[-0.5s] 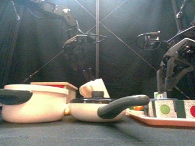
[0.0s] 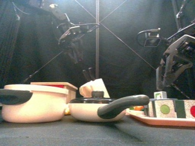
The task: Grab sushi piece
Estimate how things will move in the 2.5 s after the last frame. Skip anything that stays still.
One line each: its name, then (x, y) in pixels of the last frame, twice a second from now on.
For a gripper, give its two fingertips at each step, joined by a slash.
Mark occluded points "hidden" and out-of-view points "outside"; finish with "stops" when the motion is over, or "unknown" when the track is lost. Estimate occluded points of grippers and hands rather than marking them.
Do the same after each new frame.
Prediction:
left gripper: (76, 64)/(82, 62) (69, 66)/(74, 64) (63, 68)/(67, 66) (60, 69)/(62, 67) stops
right gripper: (158, 90)/(161, 91) (155, 95)/(158, 96) (152, 100)/(155, 101) (147, 105)/(153, 106) (144, 108)/(152, 109) (143, 109)/(150, 110)

